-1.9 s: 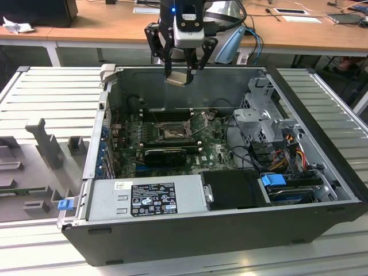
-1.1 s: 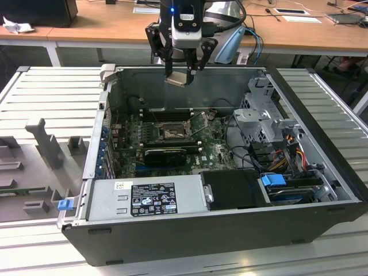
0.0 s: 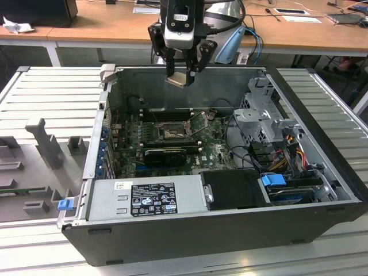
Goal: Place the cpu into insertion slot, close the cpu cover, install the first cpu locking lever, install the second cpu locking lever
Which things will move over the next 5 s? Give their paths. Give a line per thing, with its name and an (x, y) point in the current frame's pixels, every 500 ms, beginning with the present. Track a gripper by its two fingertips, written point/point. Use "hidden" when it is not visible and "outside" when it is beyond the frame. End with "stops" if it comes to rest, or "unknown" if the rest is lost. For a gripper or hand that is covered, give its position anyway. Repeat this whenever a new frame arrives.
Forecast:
gripper: (189, 85)/(172, 77) (189, 85)/(173, 77) (188, 87)/(173, 79) (188, 88)/(173, 80) (188, 88)/(174, 80) (188, 89)/(174, 80) (188, 90)/(175, 80) stops

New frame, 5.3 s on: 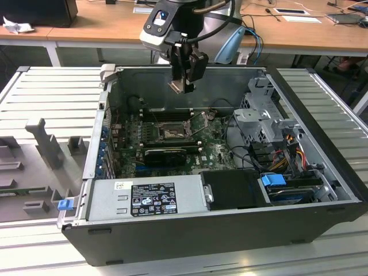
silver CPU chip: (182, 86) (182, 86) (183, 86) (183, 87) (183, 88) (183, 89) (183, 92) (183, 95) (183, 96) stops
gripper: (187, 92)/(178, 82) (187, 93)/(179, 82) (187, 93)/(179, 82) (187, 94)/(180, 83) (186, 95)/(181, 84) (185, 97)/(182, 85) (185, 100)/(182, 89) (185, 102)/(182, 90) (185, 103)/(182, 91) (184, 104)/(182, 93) (184, 106)/(182, 94)

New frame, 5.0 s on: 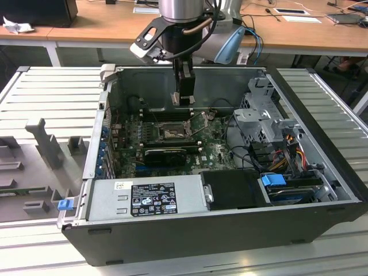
silver CPU chip: (183, 99) (183, 101) (183, 103) (182, 105) (182, 107) (182, 109) (182, 110) (182, 113) (181, 116) (181, 117) (181, 119)
gripper: (184, 106)/(182, 94) (184, 108)/(182, 96) (183, 110)/(182, 99) (183, 113)/(182, 101) (183, 115)/(182, 103) (183, 116)/(182, 104) (182, 118)/(182, 106) (182, 120)/(181, 108) (182, 123)/(181, 111) stops

